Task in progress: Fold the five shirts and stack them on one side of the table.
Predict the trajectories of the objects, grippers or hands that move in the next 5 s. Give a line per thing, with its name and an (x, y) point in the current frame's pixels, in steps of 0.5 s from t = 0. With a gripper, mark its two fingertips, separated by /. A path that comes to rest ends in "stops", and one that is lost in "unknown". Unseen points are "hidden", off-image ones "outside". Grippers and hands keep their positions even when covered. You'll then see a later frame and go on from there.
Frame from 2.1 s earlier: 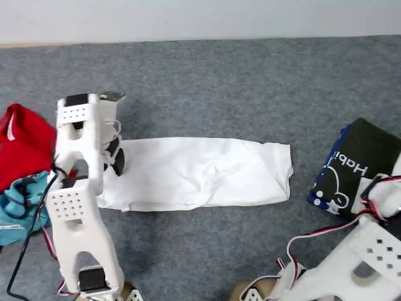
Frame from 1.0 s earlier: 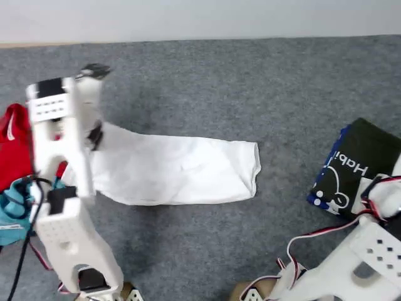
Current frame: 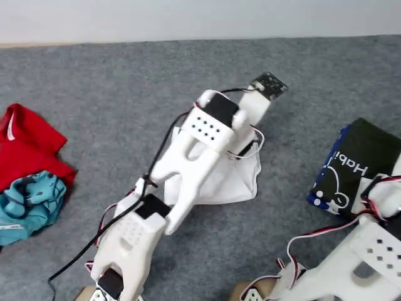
white shirt: (214, 167) (214, 174) (214, 177) (214, 177) (214, 177) (214, 177) (215, 178) stops
left gripper: (238, 156)/(234, 152) (226, 156)/(215, 147) (215, 169)/(204, 159) (227, 192)/(218, 180) (230, 197)/(222, 185) (230, 209)/(222, 196) (237, 215)/(231, 203) (247, 209)/(242, 202) (234, 216)/(230, 204) (237, 206)/(234, 199) (227, 212)/(222, 201)
right gripper: (370, 207)/(382, 212) (370, 207)/(382, 212) (370, 207)/(382, 212) (370, 207)/(382, 212) (370, 207)/(382, 212) (370, 207)/(382, 212) (370, 207)/(382, 212) (370, 207)/(382, 212) (370, 207)/(382, 212) (369, 207)/(382, 212) (361, 206)/(374, 210)

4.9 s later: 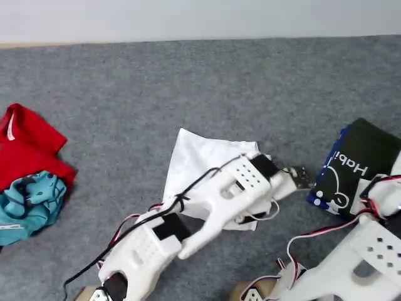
white shirt: (217, 180) (217, 180) (217, 180) (217, 180) (217, 180) (216, 180) (216, 173) (216, 170) stops
left gripper: (239, 222)/(235, 211) (178, 170)/(170, 162) (114, 145)/(101, 140) (50, 158)/(34, 158) (52, 156)/(35, 156) stops
right gripper: (368, 208)/(381, 213) (332, 195)/(345, 197) (294, 178)/(308, 178) (257, 158)/(273, 158) (253, 153)/(268, 152) (256, 153)/(265, 153) (258, 145)/(263, 144) (252, 137)/(261, 135) (244, 134)/(258, 130) (250, 145)/(256, 142) (238, 135)/(253, 129)

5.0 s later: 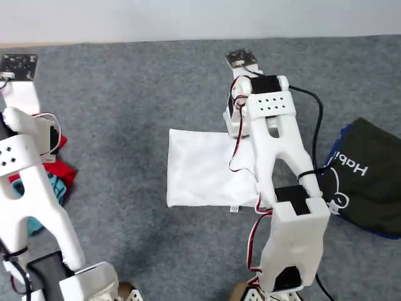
white shirt: (217, 169) (217, 169) (216, 167) (220, 162) (227, 152) (234, 141) (236, 136) (235, 135) (234, 133) (240, 134) (272, 138)
right gripper: (238, 135)/(253, 129) (237, 160)/(254, 156) (236, 167)/(245, 164) (243, 156)/(252, 154) (252, 138)/(263, 137) (260, 120)/(275, 119) (257, 117)/(273, 118) (248, 125)/(262, 129) (239, 132)/(252, 139) (246, 135)/(252, 138) (277, 131)/(283, 134)

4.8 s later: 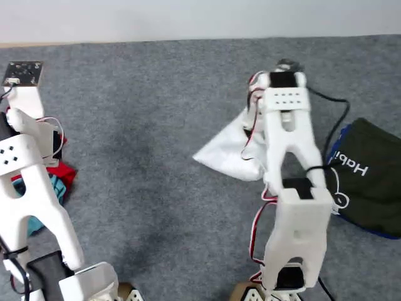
white shirt: (248, 140) (308, 135) (340, 155) (366, 173) (369, 174) (371, 176) stops
right gripper: (252, 137)/(258, 140) (315, 122)/(320, 125) (346, 144)/(351, 147) (373, 166)/(378, 169) (382, 170)/(387, 174) (395, 174)/(398, 178) (397, 180)/(400, 185) (397, 179)/(400, 185) (377, 160)/(385, 166) (361, 147)/(373, 153) (360, 151)/(372, 156)

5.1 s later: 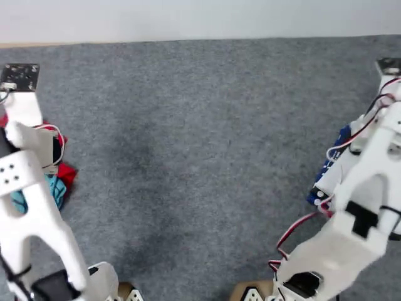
teal shirt: (26, 207) (26, 207) (26, 207) (27, 207) (28, 202) (49, 170) (140, 119) (150, 172) stops
red shirt: (26, 154) (26, 154) (26, 154) (26, 154) (27, 155) (27, 157) (24, 164) stops
left gripper: (57, 163)/(39, 161) (61, 168)/(39, 163) (50, 181)/(28, 173) (43, 200)/(24, 191) (42, 193)/(31, 188) (46, 143)/(42, 140) (114, 78)/(107, 74) (110, 145)/(94, 138) (58, 156)/(40, 155) (26, 163)/(7, 166) outside
right gripper: (360, 151)/(372, 157) (336, 181)/(350, 185) (326, 193)/(340, 197) (325, 194)/(340, 198) (326, 194)/(340, 198) (328, 194)/(342, 197) (326, 192)/(340, 194) (304, 186)/(319, 185) (247, 169)/(262, 163) (203, 167)/(217, 158) (184, 182)/(196, 172)

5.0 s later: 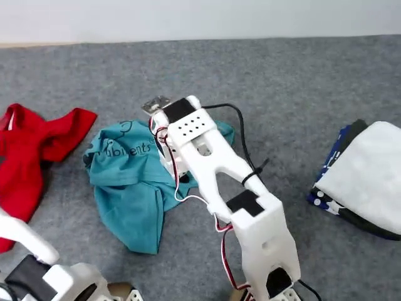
teal shirt: (150, 174) (150, 174) (150, 172) (150, 172) (150, 172) (151, 172) (150, 169) (157, 146) (167, 124) (179, 122) (191, 120)
left gripper: outside outside outside outside outside outside outside outside (8, 180)/(4, 183) (32, 193)/(23, 194) (55, 207)/(41, 205)
right gripper: (184, 182)/(196, 172) (187, 187)/(194, 181) (189, 172)/(195, 167) (187, 167)/(199, 160) (189, 164)/(200, 158) (195, 165)/(200, 161) (193, 139)/(198, 135) (189, 68)/(195, 65) (186, 3)/(193, 0) (187, 4)/(194, 1) (188, 6)/(195, 2)

